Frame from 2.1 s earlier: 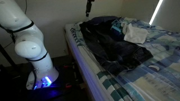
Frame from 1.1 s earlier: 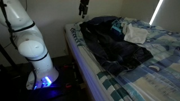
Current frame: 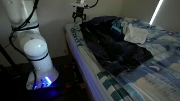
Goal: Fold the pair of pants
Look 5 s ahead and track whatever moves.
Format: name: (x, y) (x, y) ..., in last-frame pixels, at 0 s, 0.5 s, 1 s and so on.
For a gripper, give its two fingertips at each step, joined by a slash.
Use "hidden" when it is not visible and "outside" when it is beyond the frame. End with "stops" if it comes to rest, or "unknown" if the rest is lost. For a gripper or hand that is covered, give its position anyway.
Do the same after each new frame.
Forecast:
gripper: (82, 24)/(75, 23) (82, 24)/(75, 23) (83, 27)/(77, 26) (82, 31)/(75, 30) (83, 28)/(77, 27) (87, 28)/(80, 28) (88, 29)/(81, 29) (86, 31)/(82, 30) (84, 29)/(84, 29) (89, 22)/(88, 22) (95, 19)/(94, 18)

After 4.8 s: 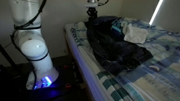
gripper: (93, 19)/(92, 19) (97, 18)/(96, 18) (97, 20)/(97, 20) (96, 24)/(95, 24) (95, 24)/(95, 24) (97, 26)/(97, 26) (104, 25)/(104, 25) (104, 25)/(104, 25) (104, 33)/(104, 32) (104, 40)/(103, 40) (101, 46)/(101, 46)

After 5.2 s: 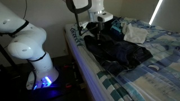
gripper: (100, 47)/(100, 46) (96, 41)/(95, 37) (91, 28)/(89, 25) (92, 23)/(86, 22) (92, 21)/(84, 20) (88, 20)/(80, 20) (86, 20)/(79, 20) (87, 20)/(79, 20) (87, 23)/(80, 22) (85, 24)/(78, 24) (85, 25)/(79, 26)

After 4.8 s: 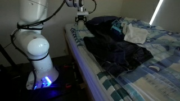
gripper: (84, 25)/(78, 25) (87, 26)/(82, 27) (90, 25)/(85, 26) (92, 26)/(87, 27) (93, 26)/(88, 27) (92, 27)/(90, 27) (92, 27)/(91, 27) (94, 21)/(93, 21) (97, 18)/(97, 18) (99, 18)/(99, 18) (102, 17)/(102, 17)

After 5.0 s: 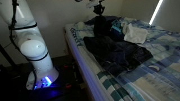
dark blue jeans: (115, 49) (115, 49) (115, 49) (115, 49) (116, 49) (117, 48) (118, 48) (118, 49) (118, 52) stops
gripper: (102, 17)/(102, 17) (104, 19)/(104, 19) (103, 21)/(103, 21) (103, 21)/(103, 21) (107, 21)/(106, 21) (114, 18)/(114, 18) (122, 19)/(122, 19) (128, 25)/(128, 25) (133, 34)/(132, 34) (137, 45)/(137, 45) (141, 46)/(140, 45)

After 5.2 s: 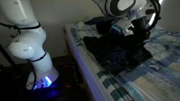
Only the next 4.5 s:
gripper: (144, 44)/(140, 42) (157, 33)/(145, 30) (157, 25)/(144, 25) (141, 26)/(132, 26) (118, 34)/(113, 32) (107, 37)/(104, 35) (106, 36)/(103, 34) (98, 35)/(99, 33) (85, 37)/(90, 35) (81, 42)/(89, 41)

